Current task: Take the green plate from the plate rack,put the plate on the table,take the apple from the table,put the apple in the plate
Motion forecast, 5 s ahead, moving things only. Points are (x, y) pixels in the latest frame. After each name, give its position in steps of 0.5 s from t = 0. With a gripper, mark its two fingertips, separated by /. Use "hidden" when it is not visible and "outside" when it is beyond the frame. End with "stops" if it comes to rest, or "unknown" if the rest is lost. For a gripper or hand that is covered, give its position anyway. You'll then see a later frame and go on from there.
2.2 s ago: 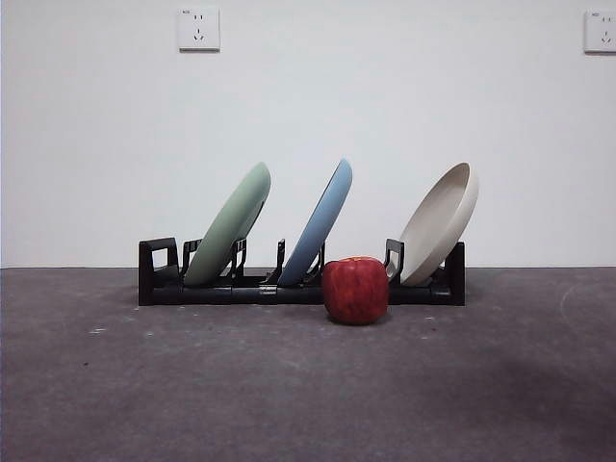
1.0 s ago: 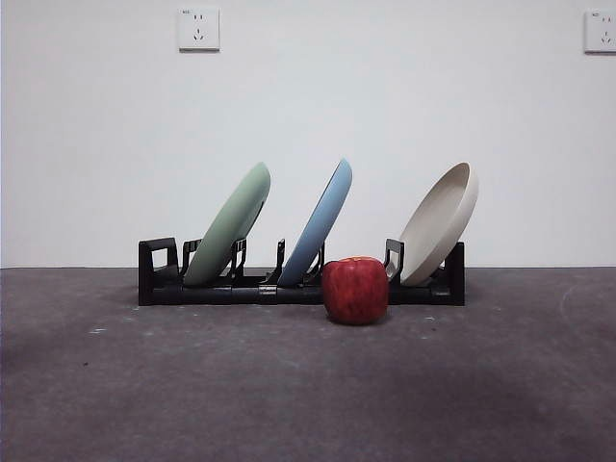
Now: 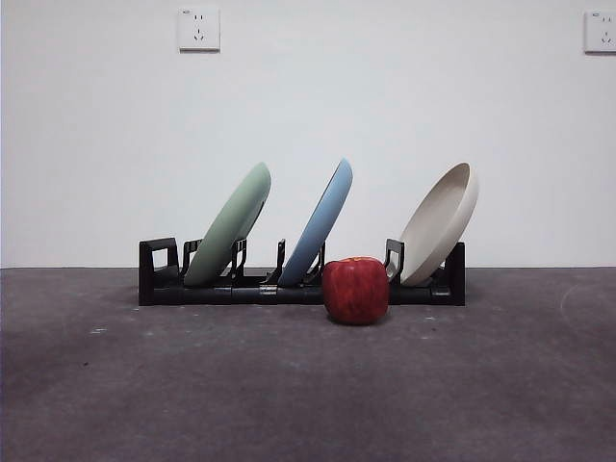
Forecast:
green plate: (227, 224) (227, 224) (227, 224) (227, 224) (227, 224) (227, 224) (227, 224) (227, 224) (228, 211) (210, 113) (193, 76)
left gripper: outside outside outside outside (136, 67)/(187, 47) (209, 155)/(261, 141) (229, 195)/(267, 190) (247, 201)/(258, 203) (247, 183)/(256, 186) (229, 72)/(237, 77) (220, 30)/(227, 37)

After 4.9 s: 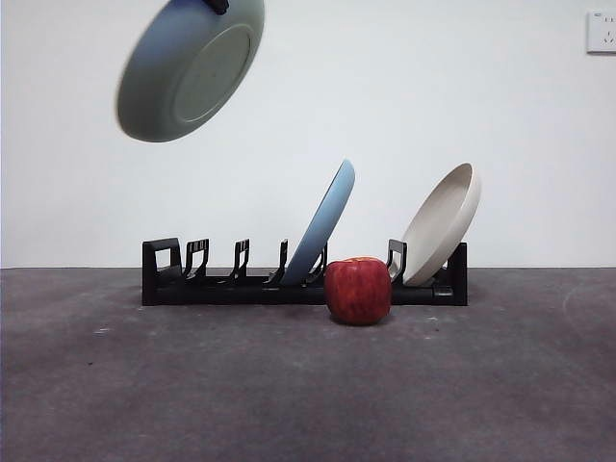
green plate: (191, 60) (197, 118) (205, 268) (237, 335) (243, 347) stops
red apple: (355, 291) (355, 291) (355, 291) (355, 291) (355, 291) (355, 291) (355, 291) (355, 291) (355, 291) (355, 291) (341, 268)
left gripper: (217, 8)/(223, 13) (229, 88)/(237, 98) (236, 263)/(240, 276) (266, 350)/(277, 377) (260, 309)/(295, 351) (260, 46)/(313, 43) outside outside outside outside outside
right gripper: outside outside outside outside outside (505, 18)/(569, 54) (382, 134)/(456, 173) (314, 267)/(389, 264) (313, 281)/(387, 278) (323, 283)/(382, 279) (307, 256)/(370, 253)

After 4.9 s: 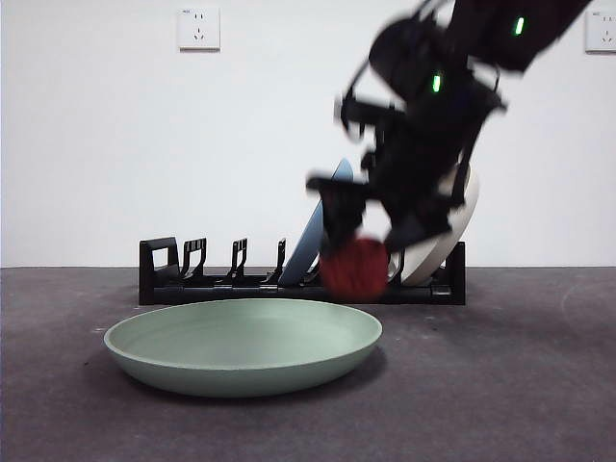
red apple: (354, 269) (244, 268) (240, 310) stops
right gripper: (322, 256)/(383, 253) (201, 257)/(279, 251) (196, 303)/(275, 292) (226, 242)/(325, 252) (342, 14)/(438, 91) outside outside outside outside outside outside

